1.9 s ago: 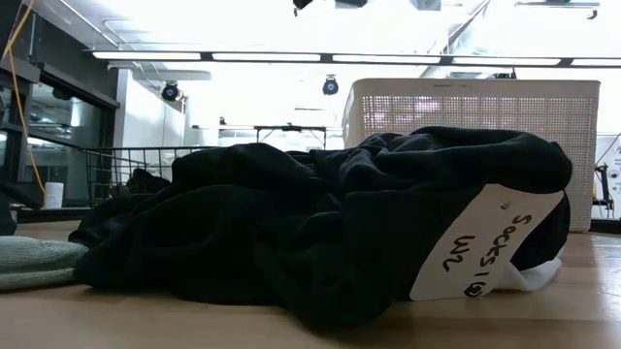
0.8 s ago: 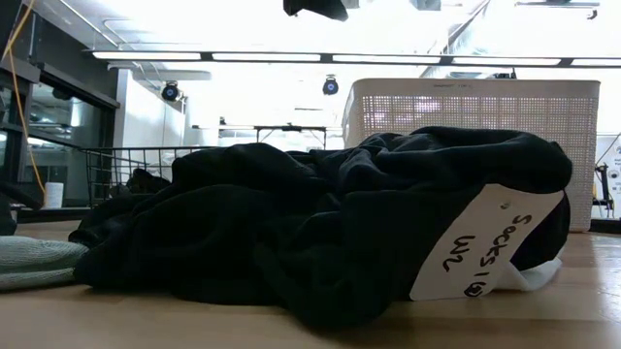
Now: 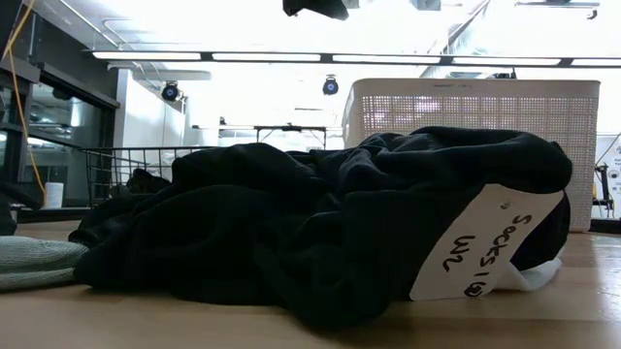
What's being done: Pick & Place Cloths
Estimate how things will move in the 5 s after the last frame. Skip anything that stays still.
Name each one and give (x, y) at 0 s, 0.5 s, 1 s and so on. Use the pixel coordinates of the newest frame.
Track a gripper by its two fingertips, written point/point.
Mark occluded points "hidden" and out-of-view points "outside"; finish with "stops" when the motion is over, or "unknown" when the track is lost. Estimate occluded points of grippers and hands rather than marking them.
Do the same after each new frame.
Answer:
black shorts with lettered waistband: (3, 217) (3, 217) (3, 217) (3, 217) (3, 217) (3, 217) (3, 219) (3, 221) (7, 222) (28, 206) (99, 118)
robot's left gripper: (344, 16)/outside (337, 20)/outside (257, 54)/(265, 34) (186, 46)/(199, 31) (47, 91)/(64, 99) outside outside outside outside outside (105, 18)/(105, 18)

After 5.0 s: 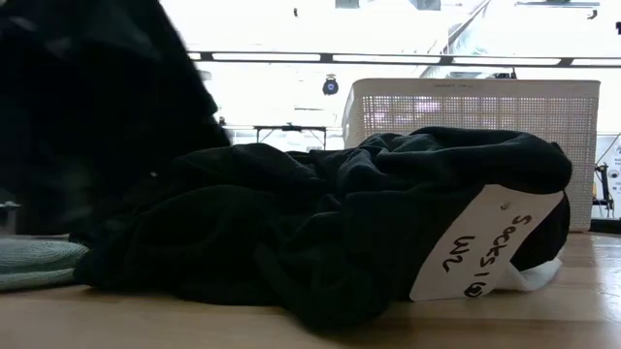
black shorts with lettered waistband: (99, 118) (166, 83) (217, 58) (207, 74) (204, 107) (192, 139) (179, 162) (176, 173) (175, 179) stops
robot's left gripper: (105, 18)/(105, 18) outside outside (215, 29)/(215, 29) (209, 72)/(209, 72) (191, 111)/(191, 111) (163, 135)/(163, 135) (174, 168)/(174, 168) (170, 193)/(171, 193) (164, 173)/(174, 175) (161, 145)/(176, 148)
robot's right gripper: outside outside outside outside outside (619, 19)/outside (607, 25)/outside (594, 31)/(615, 72) (594, 29)/(615, 71) stops

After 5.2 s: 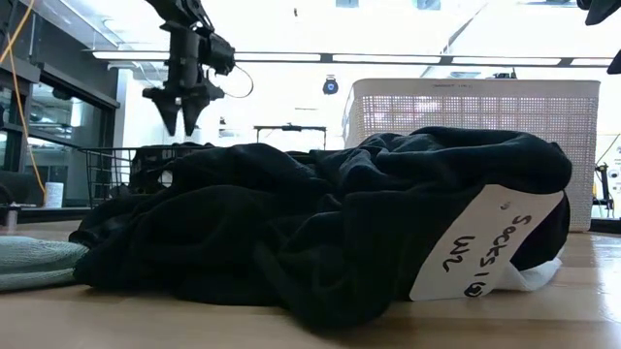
robot's left gripper: (173, 134)/(188, 134) (196, 140)/(196, 140) (184, 186)/(184, 186) (178, 194)/(178, 194) (184, 151)/(185, 151) (187, 131)/(200, 126) (196, 117)/(211, 108) (209, 96)/(228, 80) (192, 128)/(219, 108) (205, 142)/(233, 111) (185, 197)/(216, 168)
robot's right gripper: (594, 25)/(615, 69) (593, 27)/(614, 70) (593, 34)/(615, 75) (593, 31)/(617, 73) (597, 29)/(619, 72) (613, 28)/outside outside outside outside/(601, 40) outside/(552, 26) outside/(554, 34)

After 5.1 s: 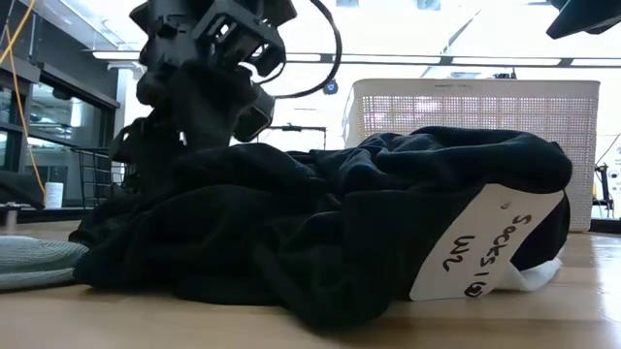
large black garment: (325, 223) (329, 227) (338, 235) (317, 199) (255, 123) (247, 66) (232, 52) (215, 70) (205, 105) (195, 141) (186, 166)
white sock with paper tag: (480, 260) (484, 264) (486, 276) (468, 269) (400, 241) (388, 240) stops
robot's left gripper: (182, 207)/(213, 180) (194, 228)/(217, 210) (198, 214)/(199, 213) (232, 65)/(232, 65) outside outside outside outside (211, 31)/(211, 31) (168, 105)/(168, 105) (150, 170)/(150, 170)
robot's right gripper: outside/(554, 34) outside/(555, 35) outside/(556, 36) outside/(557, 37) outside/(554, 37) outside/(551, 38) outside/(535, 39) (532, 14)/(513, 50) (504, 30)/(496, 60) (500, 35)/(495, 64) (498, 34)/(495, 65)

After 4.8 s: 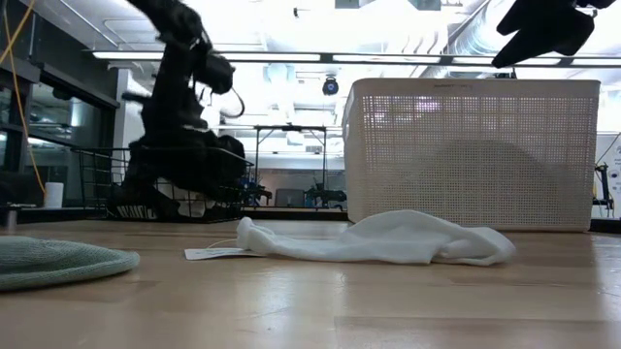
large black garment: (189, 162) (186, 168) (188, 166) (188, 166) (188, 166) (183, 167) (178, 168) (173, 168) stops
white sock with paper tag: (383, 239) (383, 239) (383, 239) (383, 239) (383, 239) (383, 239) (383, 239) (383, 239) (383, 239) (383, 239) (397, 234)
robot's left gripper: (153, 149)/(153, 149) (147, 174)/(151, 175) (154, 127)/(173, 128) (236, 94)/(254, 80) (210, 101)/(229, 95) (206, 161)/(224, 159) (173, 193)/(192, 192) (191, 140)/(209, 136) (206, 62)/(220, 47) (182, 6)/outside outside
robot's right gripper: (499, 34)/(495, 64) (499, 33)/(497, 65) (499, 32)/(496, 65) (445, 38)/(452, 64) outside/(392, 25) outside/(407, 42) (389, 2)/(404, 46) outside/(405, 42) outside/(408, 37) (413, 46)/(410, 99) (401, 185)/(391, 195)

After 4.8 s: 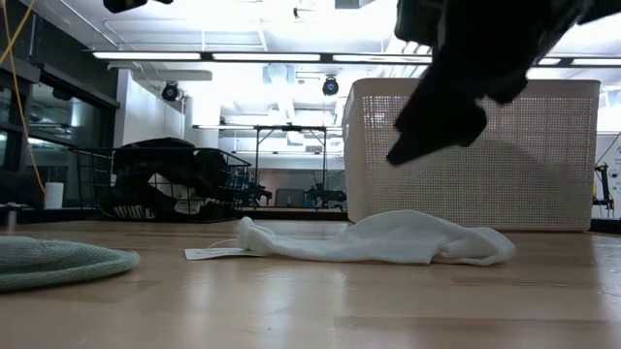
white sock with paper tag: (383, 239) (417, 226) (451, 212) (494, 181) (577, 85) hidden hidden hidden hidden hidden hidden
robot's left gripper: (173, 1)/outside outside outside outside outside outside outside outside outside outside (130, 9)/outside
robot's right gripper: (400, 123)/(393, 155) (404, 232)/(394, 227) (414, 245)/(413, 247) (503, 160)/(503, 161) outside outside outside outside outside outside outside

